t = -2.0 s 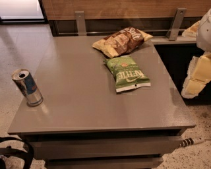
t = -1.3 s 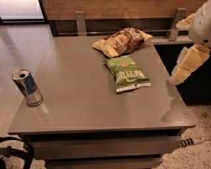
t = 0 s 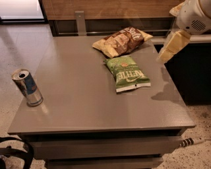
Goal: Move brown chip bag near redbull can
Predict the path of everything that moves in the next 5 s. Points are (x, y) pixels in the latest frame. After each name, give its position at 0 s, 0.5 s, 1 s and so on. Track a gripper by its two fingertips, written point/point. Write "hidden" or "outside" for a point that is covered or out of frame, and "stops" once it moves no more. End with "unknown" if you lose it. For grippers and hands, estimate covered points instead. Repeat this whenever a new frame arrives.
robot gripper: (159, 61)/(170, 12) (141, 53)/(152, 9) (127, 48)/(138, 8) (118, 46)/(127, 9) (114, 49)/(124, 13) (114, 53)/(123, 19) (114, 57)/(122, 24) (113, 56)/(120, 31) (112, 54)/(117, 39) stops

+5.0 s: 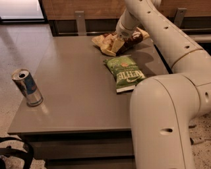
brown chip bag: (120, 41) (127, 35) (137, 28) (136, 22) (131, 20) (125, 19) (119, 18) (106, 30) (93, 42) (82, 57) (78, 71)
robot gripper: (113, 53)/(118, 38) (121, 46)/(125, 32) (130, 40)/(133, 25) (132, 34)/(134, 19) (131, 33)/(132, 15) (129, 32)/(129, 14) (127, 32)/(126, 12) (115, 45)/(110, 20) (104, 59)/(94, 28) (98, 74)/(81, 47) (95, 87)/(77, 62)

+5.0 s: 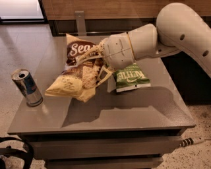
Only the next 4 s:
brown chip bag: (78, 71) (78, 72) (76, 79) (75, 89) (75, 92) stops
robot gripper: (95, 87)/(77, 62) (95, 88)/(76, 64) (95, 91)/(73, 54) (95, 95)/(68, 39) (95, 96)/(67, 34) (107, 94)/(84, 30) (125, 92)/(107, 26) (141, 92)/(123, 23) (157, 95)/(140, 21)

